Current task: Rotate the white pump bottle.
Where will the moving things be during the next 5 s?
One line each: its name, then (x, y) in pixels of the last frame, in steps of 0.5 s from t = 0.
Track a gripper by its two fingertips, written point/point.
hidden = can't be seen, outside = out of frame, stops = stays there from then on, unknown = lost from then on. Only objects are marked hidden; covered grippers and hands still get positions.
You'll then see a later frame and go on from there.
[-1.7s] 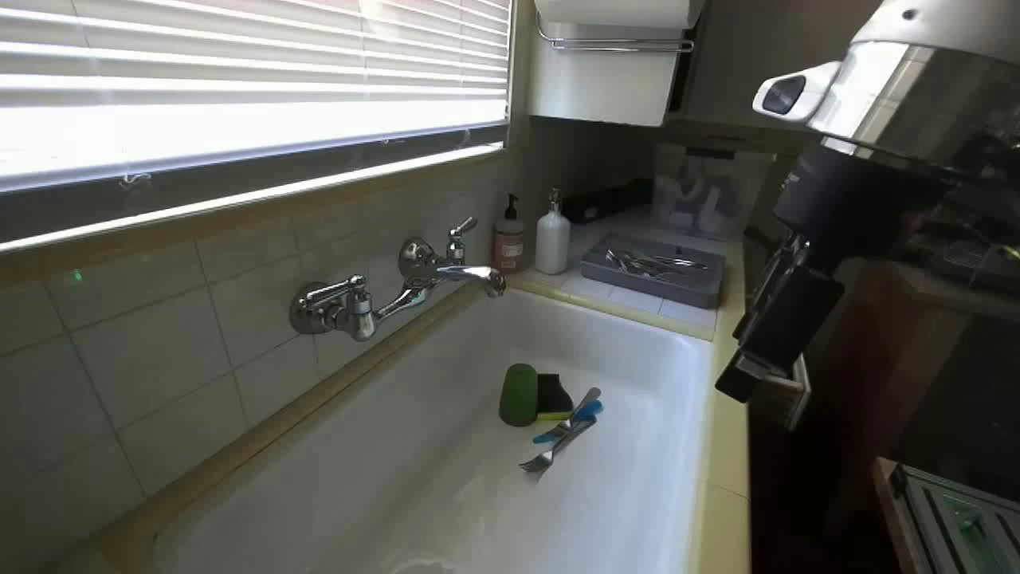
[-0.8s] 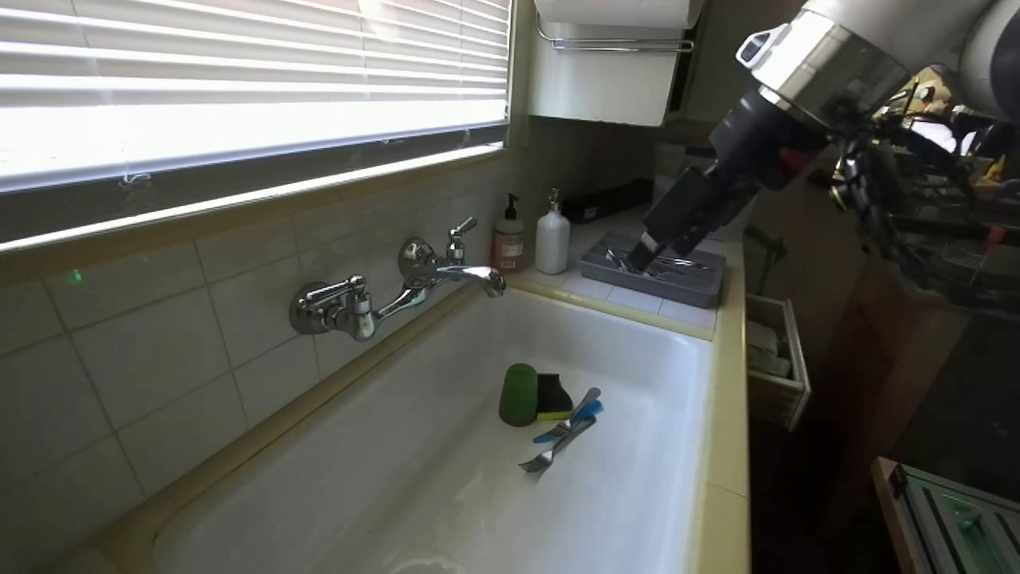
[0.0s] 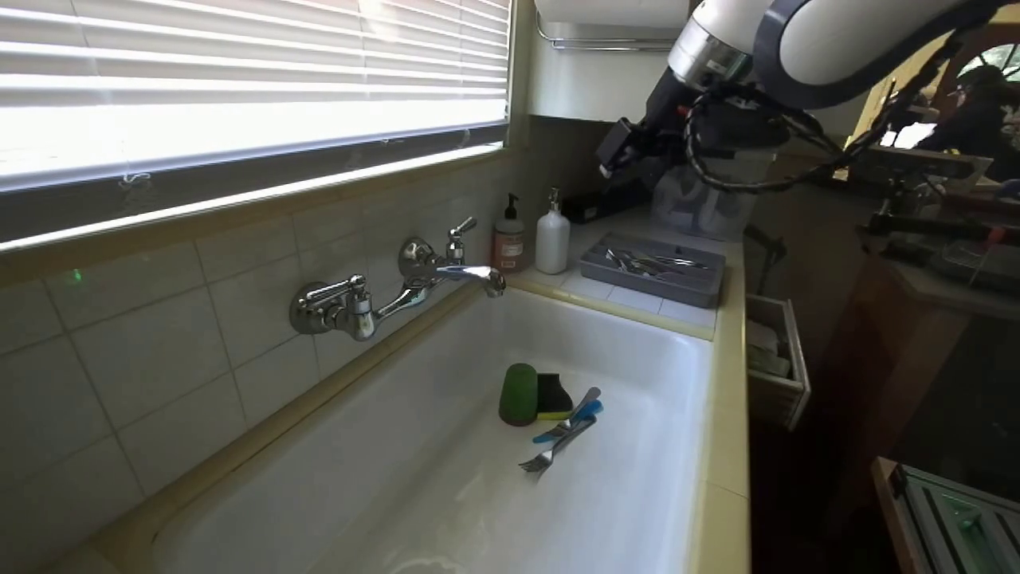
gripper: (645, 185)/(602, 189) (631, 183)/(588, 186) (638, 181)/(594, 181) (626, 178)/(584, 179) (611, 162)/(572, 166) (601, 157)/(564, 160) (583, 165)/(565, 166) (567, 170)/(566, 170) (564, 174)/(564, 174) (560, 179)/(560, 179) (562, 189)/(562, 189)

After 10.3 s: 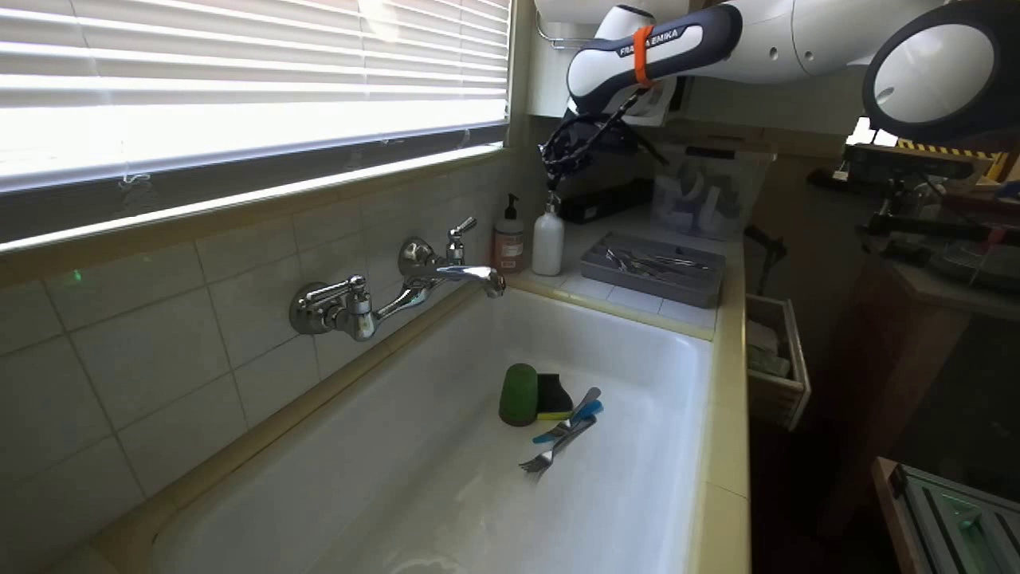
gripper: (552, 188)/(552, 188) (552, 189)/(552, 189) (553, 190)/(552, 189) (554, 189)/(553, 189) (556, 189)/(555, 189) (553, 187)/(552, 187) (552, 186)/(552, 186) (552, 175)/(551, 175) (564, 164)/(564, 164) (597, 172)/(578, 169) (637, 175)/(598, 171)

